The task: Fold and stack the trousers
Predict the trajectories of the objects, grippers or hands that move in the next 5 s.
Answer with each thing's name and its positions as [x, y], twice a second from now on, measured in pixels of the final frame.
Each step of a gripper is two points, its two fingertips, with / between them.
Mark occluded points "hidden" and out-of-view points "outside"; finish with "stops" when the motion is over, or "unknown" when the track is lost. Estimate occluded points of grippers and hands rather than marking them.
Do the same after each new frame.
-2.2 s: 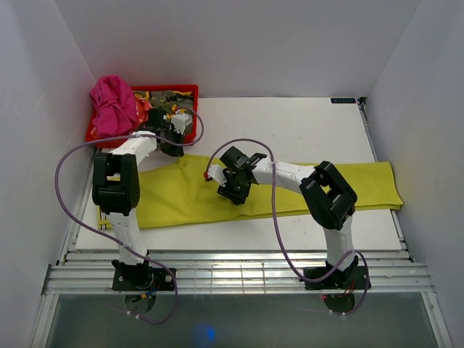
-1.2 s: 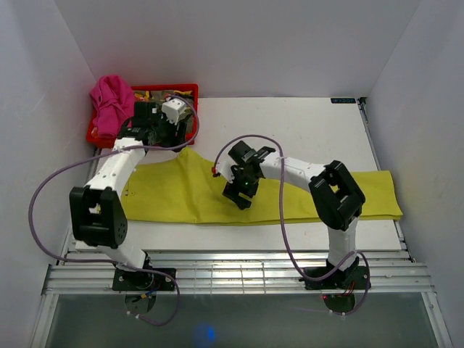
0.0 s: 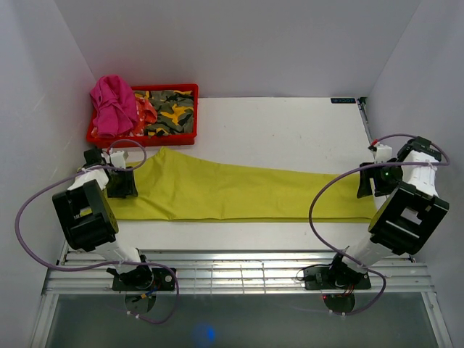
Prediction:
yellow trousers: [226, 192] [226, 192] [231, 192] [239, 191] [227, 190] [211, 190] [203, 190] [200, 190] stops
robot's left gripper: [124, 196]/[136, 195] [122, 198]/[138, 196] [122, 198]/[138, 196] [121, 185]/[141, 185] [123, 197]/[143, 196] [124, 203]/[144, 201] [124, 204]/[144, 202] [124, 204]/[144, 202] [124, 204]/[144, 202] [124, 204]/[144, 202] [125, 191]/[145, 192]
robot's right gripper: [358, 196]/[374, 195] [358, 213]/[375, 214] [357, 212]/[357, 212] [391, 195]/[391, 195] [325, 170]/[325, 170] [260, 175]/[260, 175] [230, 180]/[230, 180] [214, 189]/[214, 189] [207, 196]/[207, 196] [199, 208]/[207, 202] [242, 188]/[250, 182]

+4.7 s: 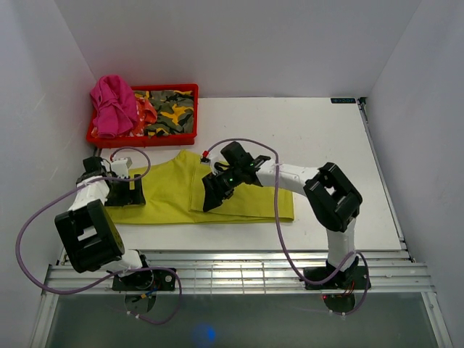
yellow trousers: [199, 191] [199, 191] [199, 191] [199, 191] [199, 191] [199, 191] [199, 191] [236, 190] [261, 188] [247, 188] [236, 187]
robot's left gripper: [124, 203]/[144, 202] [130, 192]/[149, 192] [133, 197]/[151, 195] [132, 196]/[150, 193] [133, 198]/[151, 195] [134, 197]/[151, 195] [132, 195]/[150, 193] [128, 194]/[148, 192] [136, 194]/[152, 192] [151, 197]/[159, 194] [158, 200]/[165, 196]
robot's right gripper: [203, 209]/[211, 202] [257, 194]/[264, 189] [279, 207]/[286, 205] [292, 210]/[302, 208] [308, 215]/[308, 215] [297, 201]/[305, 203] [288, 198]/[290, 199] [321, 192]/[321, 192] [346, 182]/[346, 182] [314, 169]/[314, 169] [267, 165]/[267, 165]

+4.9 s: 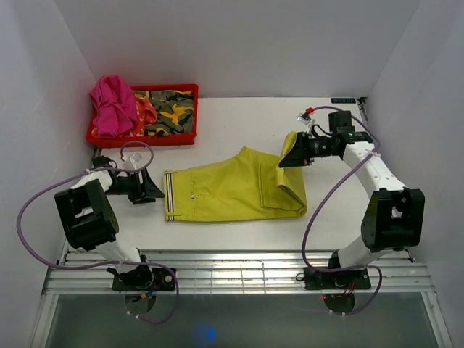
yellow trousers: [238, 187] [233, 188] [226, 189] [222, 189] [218, 189] [217, 189] [216, 189] stops
robot's left gripper: [156, 199]/[164, 195] [169, 201]/[172, 200] [174, 201]/[174, 201] [175, 201]/[175, 201] [175, 201]/[175, 201] [175, 201]/[175, 201] [175, 201]/[175, 201] [173, 202]/[174, 201] [141, 190]/[152, 185] [153, 157]/[160, 159] [179, 174]/[182, 171]
robot's right gripper: [279, 165]/[279, 165] [243, 169]/[243, 169] [213, 177]/[213, 177] [192, 178]/[192, 178] [179, 189]/[179, 189] [171, 195]/[171, 195] [168, 197]/[168, 197] [162, 197]/[167, 197] [191, 165]/[197, 162] [234, 162]/[241, 157] [235, 178]/[242, 179]

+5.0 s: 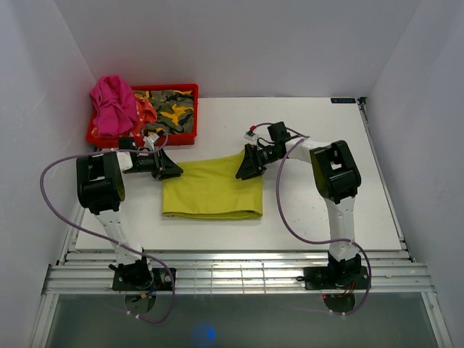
yellow trousers: [213, 186] [212, 181] [213, 181] [223, 177] [232, 173] [236, 171] [252, 163] [298, 147] [305, 148] [311, 143] [316, 131]
robot's left gripper: [179, 174]/[182, 170] [173, 168]/[177, 165] [179, 204]/[182, 201] [188, 198]/[191, 194] [201, 177]/[211, 176] [153, 143]/[175, 142] [149, 161]/[172, 160] [152, 163]/[174, 162] stops
robot's right gripper: [236, 177]/[242, 178] [245, 170]/[251, 170] [237, 205]/[242, 206] [260, 195]/[267, 198] [285, 175]/[300, 174] [221, 183]/[240, 173] [234, 183]/[250, 177] [297, 170]/[313, 162] [304, 155]/[322, 144] [308, 170]/[325, 163] [310, 151]/[330, 150]

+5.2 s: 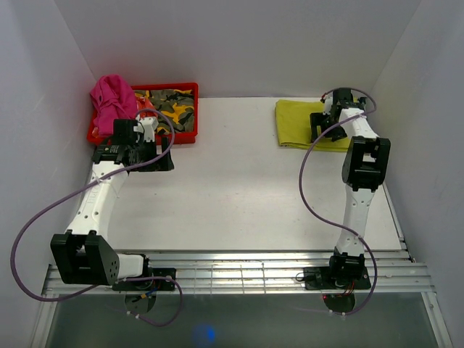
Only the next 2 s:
robot's left gripper: [151, 167]/[173, 166] [150, 169]/[172, 168] [147, 160]/[169, 159] [152, 150]/[173, 151] [156, 175]/[175, 178]
robot's right gripper: [313, 142]/[332, 141] [313, 135]/[331, 133] [321, 126]/[341, 121] [335, 130]/[360, 119] [320, 192]/[341, 181]

